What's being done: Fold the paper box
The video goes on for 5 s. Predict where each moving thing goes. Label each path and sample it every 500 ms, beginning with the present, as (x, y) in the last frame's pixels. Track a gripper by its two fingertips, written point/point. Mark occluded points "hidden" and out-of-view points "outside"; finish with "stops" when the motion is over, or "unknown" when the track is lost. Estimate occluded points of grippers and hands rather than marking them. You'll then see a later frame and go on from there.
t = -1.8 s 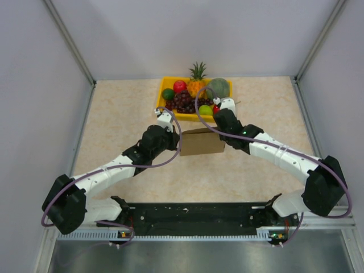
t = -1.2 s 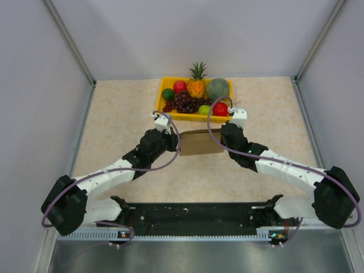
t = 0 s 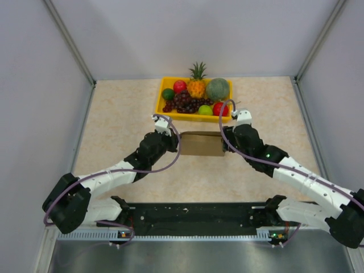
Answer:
robot's left gripper: (180, 136)/(180, 136) (180, 136)/(180, 136) (180, 136)/(180, 136) (180, 136)/(180, 136) (181, 138)/(181, 138) (184, 139)/(184, 139) (184, 138)/(184, 138) (180, 146)/(182, 147) (168, 140)/(176, 140) (205, 113)/(206, 114) (215, 126)/(215, 127)
robot's right gripper: (223, 139)/(235, 137) (224, 137)/(228, 135) (224, 135)/(227, 133) (226, 134)/(226, 134) (229, 132)/(229, 132) (231, 129)/(231, 129) (231, 130)/(232, 130) (236, 133)/(236, 133) (235, 132)/(235, 132) stops

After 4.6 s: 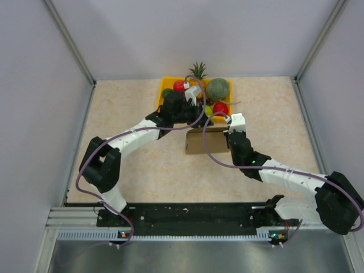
robot's left gripper: (211, 122)/(212, 122) (214, 127)/(214, 127) (214, 113)/(215, 113) (213, 118)/(214, 118) (212, 125)/(212, 125) (212, 127)/(212, 127) (213, 128)/(213, 128) (215, 129)/(215, 129) (216, 130)/(216, 130) (216, 131)/(217, 131) (216, 134)/(216, 134)
robot's right gripper: (234, 131)/(234, 131) (233, 131)/(234, 131) (233, 131)/(234, 131) (233, 132)/(234, 132) (232, 132)/(233, 132) (232, 134)/(235, 134) (228, 134)/(234, 134) (227, 136)/(243, 135) (227, 151)/(235, 157) (225, 144)/(229, 150) (225, 144)/(226, 147)

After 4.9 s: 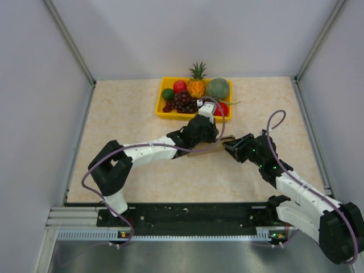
brown cardboard box: (211, 146) (209, 152) (208, 154) (208, 156) (208, 156) (206, 155) (203, 154) (203, 153) (204, 152) (204, 151) (200, 143)
robot's left gripper: (217, 132)/(217, 132) (211, 139)/(214, 140) (209, 142)/(212, 143) (215, 155)/(216, 155) (214, 154)/(218, 157) (183, 164)/(191, 165) (180, 168)/(188, 165) (177, 166)/(185, 162) (182, 164)/(189, 158) (189, 159)/(191, 156) (185, 158)/(185, 154)
robot's right gripper: (224, 143)/(226, 147) (230, 147)/(231, 150) (242, 136)/(248, 139) (222, 136)/(223, 137) (221, 142)/(225, 144) (221, 142)/(228, 144) (222, 151)/(225, 152) (224, 151)/(226, 152) (226, 151)/(227, 152) (226, 150)/(227, 151) (207, 148)/(219, 136)

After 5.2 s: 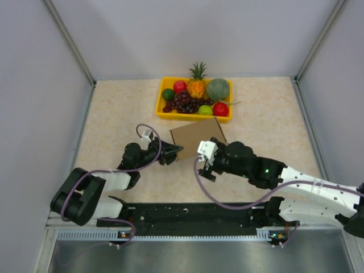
brown cardboard box: (198, 139) (198, 141) (200, 147) (205, 154) (206, 158) stops
robot's left gripper: (183, 151)/(182, 146) (181, 154)/(181, 149) (180, 157)/(179, 149) (160, 150)/(165, 150) (177, 143)/(182, 147) (178, 143)/(182, 147) (180, 149)/(182, 151) (180, 147)/(181, 149) (183, 148)/(183, 148) (186, 146)/(186, 146) (183, 146)/(183, 146)
robot's right gripper: (198, 168)/(205, 148) (199, 158)/(201, 141) (197, 154)/(198, 148) (204, 160)/(205, 155) stops

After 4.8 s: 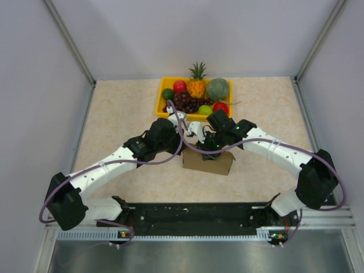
robot's right gripper: (203, 159)/(204, 154) (203, 159)/(204, 154) (203, 159)/(204, 154) (202, 159)/(204, 154) (202, 154)/(212, 142) (229, 150)/(235, 148) (232, 156)/(235, 155) (232, 155)/(232, 155) (233, 152)/(233, 152) (232, 153)/(232, 153) (232, 156)/(232, 156)

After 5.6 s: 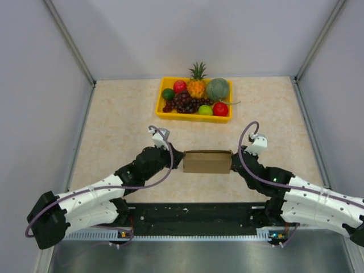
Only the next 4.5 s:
robot's left gripper: (183, 153)/(183, 153) (183, 155)/(183, 155) (183, 154)/(183, 154) (183, 155)/(183, 155) (183, 155)/(183, 155) (183, 155)/(183, 155) (183, 155)/(183, 155) (183, 155)/(183, 155) (183, 155)/(183, 155) (180, 158)/(186, 160)
robot's right gripper: (233, 156)/(234, 156) (232, 156)/(233, 156) (234, 156)/(244, 156) (222, 138)/(238, 152) (222, 147)/(234, 166) (218, 147)/(225, 164) (218, 144)/(225, 163) (217, 143)/(223, 162) (217, 149)/(219, 157) (217, 149)/(218, 156)

